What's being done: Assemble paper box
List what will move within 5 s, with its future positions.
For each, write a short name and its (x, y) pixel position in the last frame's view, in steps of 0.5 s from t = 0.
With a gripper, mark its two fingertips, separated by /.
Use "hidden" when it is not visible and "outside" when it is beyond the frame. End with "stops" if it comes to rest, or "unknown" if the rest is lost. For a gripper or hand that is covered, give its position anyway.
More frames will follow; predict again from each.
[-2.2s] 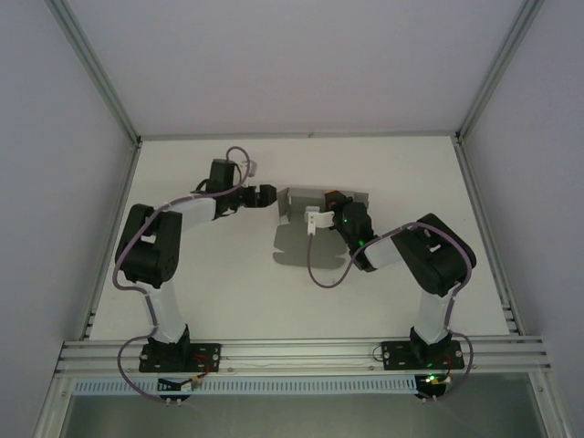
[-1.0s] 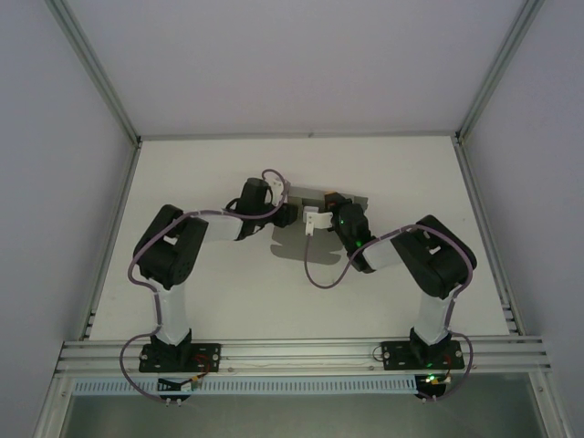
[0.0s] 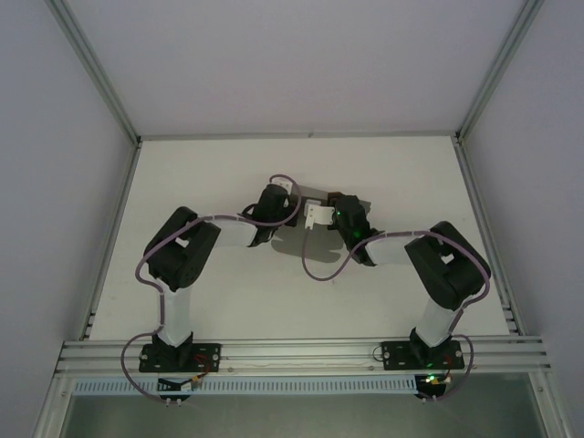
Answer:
gray paper box: (318, 224) (320, 234) (322, 244) (322, 251) (321, 252) (321, 250) (322, 250) (317, 249) (314, 249) stops
robot's left gripper: (292, 201)/(294, 202) (293, 205)/(293, 206) (301, 217)/(301, 217) (300, 224)/(301, 225) (291, 220)/(300, 225) (302, 215)/(309, 220) (302, 215)/(303, 215) (293, 225)/(294, 225) (296, 226)/(297, 227) stops
robot's right gripper: (329, 195)/(329, 195) (318, 210)/(326, 189) (316, 202)/(336, 183) (309, 214)/(322, 205) (309, 218)/(320, 212) (311, 218)/(321, 213) (316, 215)/(337, 207) (335, 233)/(360, 221) (339, 227)/(360, 209) (327, 227)/(335, 206) (327, 218)/(327, 217)

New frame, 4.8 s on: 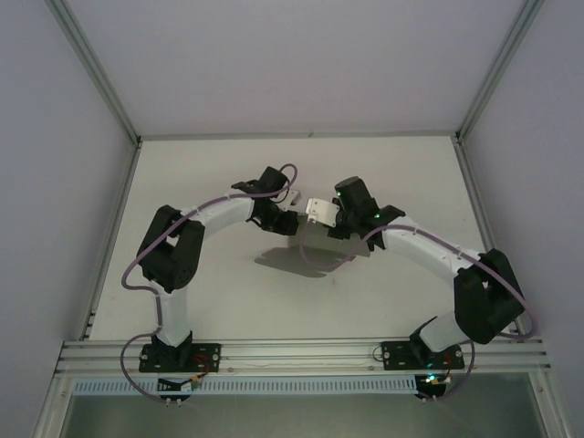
gray paper box: (313, 246) (311, 245) (311, 246) (305, 251) (304, 249) (303, 248) (302, 247) (301, 242) (300, 234) stops
robot's left gripper: (294, 229)/(296, 230) (292, 231)/(302, 233) (300, 230)/(301, 231) (294, 218)/(296, 218) (283, 217)/(300, 222) (286, 210)/(299, 214) (294, 217)/(303, 220) (298, 216)/(299, 216) (280, 206)/(281, 206) (273, 205)/(275, 205) (271, 209)/(272, 209)
robot's right gripper: (326, 216)/(327, 213) (328, 218)/(328, 218) (329, 217)/(329, 216) (327, 216)/(327, 216) (328, 215)/(329, 215) (330, 216)/(330, 216) (329, 215)/(329, 215) (329, 214)/(330, 213) (338, 195)/(370, 175) (346, 193)/(378, 184) (325, 202)/(356, 194)

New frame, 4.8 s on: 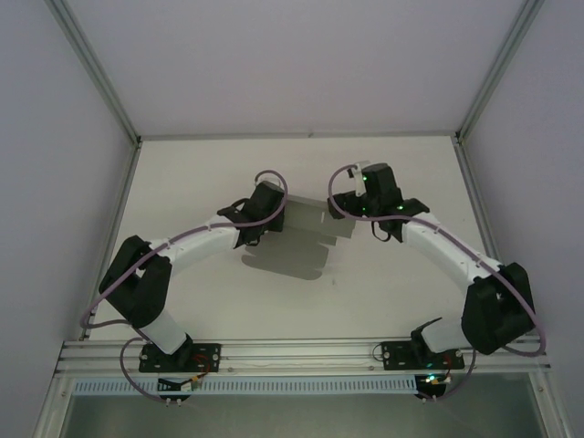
gray paper box: (297, 236) (299, 231) (302, 227) (304, 222) (305, 221) (305, 223) (306, 227) (306, 225) stops
robot's left gripper: (271, 208)/(273, 208) (271, 210)/(272, 210) (281, 207)/(282, 207) (282, 203)/(283, 203) (281, 203)/(282, 203) (280, 202)/(282, 203) (287, 210)/(288, 210) (285, 209)/(286, 209) (285, 203)/(286, 203) (282, 202)/(283, 202) (287, 203)/(288, 203)
robot's right gripper: (333, 200)/(364, 191) (326, 196)/(359, 189) (331, 180)/(361, 187) (360, 191)/(394, 197) (355, 227)/(389, 228) (343, 221)/(375, 220) (325, 211)/(356, 208) (342, 204)/(376, 200) (339, 194)/(373, 189) (330, 189)/(362, 189) (349, 210)/(374, 206)

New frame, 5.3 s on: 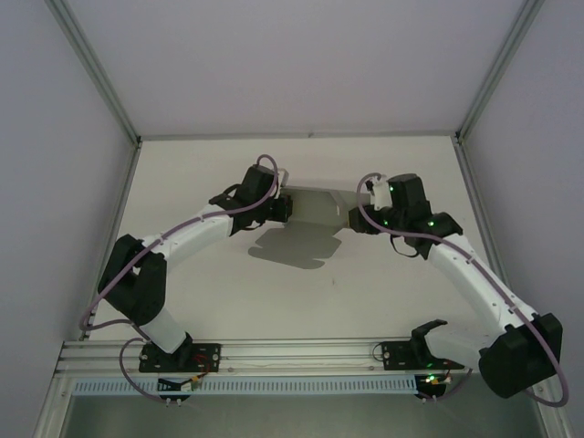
robot's left gripper: (289, 204)/(290, 204) (288, 205)/(290, 205) (288, 203)/(289, 203) (288, 202)/(289, 202) (288, 199)/(289, 200) (287, 198)/(288, 198) (286, 197)/(287, 197) (281, 196)/(282, 196) (279, 198)/(280, 198) (279, 215)/(280, 216) (279, 218)/(280, 218)
robot's right gripper: (352, 214)/(365, 211) (357, 210)/(358, 210) (353, 203)/(354, 203) (347, 205)/(366, 205) (393, 193)/(430, 200) (359, 206)/(383, 208) (337, 207)/(347, 206) (321, 199)/(332, 198) (323, 196)/(335, 196) (319, 220)/(332, 218) (317, 217)/(326, 217)

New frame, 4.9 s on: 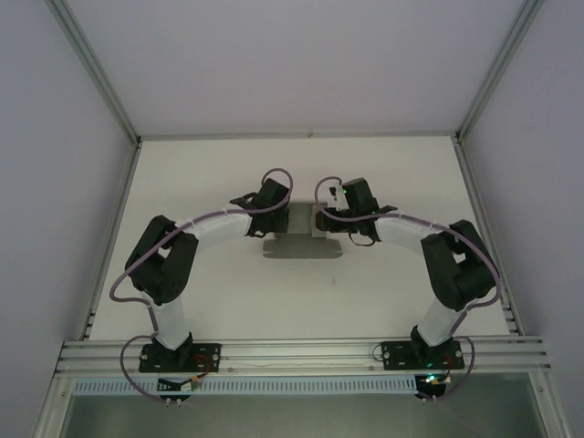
gray paper box: (302, 231) (308, 229) (318, 228) (317, 224) (316, 218) (316, 214) (312, 209) (307, 223) (302, 236) (297, 250) (297, 250)
robot's left gripper: (279, 218)/(280, 218) (281, 216)/(282, 216) (291, 215)/(292, 215) (290, 206)/(291, 206) (288, 203)/(290, 203) (287, 199)/(289, 199) (290, 190)/(292, 190) (281, 218)/(282, 219) (284, 229)/(285, 231) (289, 231)/(290, 232) (297, 209)/(307, 240)
robot's right gripper: (316, 219)/(326, 219) (325, 214)/(328, 214) (340, 212)/(342, 212) (333, 200)/(342, 200) (339, 196)/(341, 196) (338, 189)/(339, 189) (316, 188)/(347, 184) (352, 204)/(387, 206) (371, 213)/(405, 221) (373, 218)/(407, 227) (370, 221)/(403, 229)

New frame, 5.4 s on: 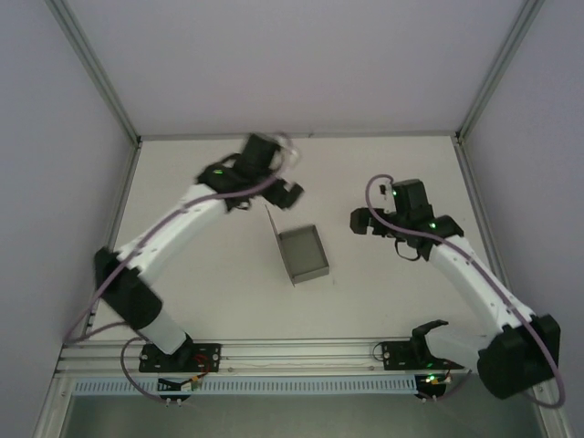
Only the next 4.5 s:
gray paper box: (297, 250) (297, 250) (297, 250) (288, 227) (308, 230) (315, 230) (314, 230) (315, 231) (314, 234) (316, 223)
robot's left gripper: (264, 163)/(292, 187) (183, 221)/(217, 215) (186, 223)/(219, 215) (187, 223)/(220, 215) (196, 216)/(228, 208) (220, 207)/(249, 205) (272, 191)/(289, 207) (281, 210)/(289, 222) (283, 217)/(285, 220) (287, 204)/(287, 204)
robot's right gripper: (355, 218)/(387, 218) (298, 225)/(309, 202) (295, 236)/(299, 218) (311, 227)/(316, 221) (335, 260)/(343, 261) (324, 253)/(339, 253) (331, 212)/(361, 198) (335, 208)/(348, 193) (337, 212)/(342, 204) (344, 201)/(344, 201)

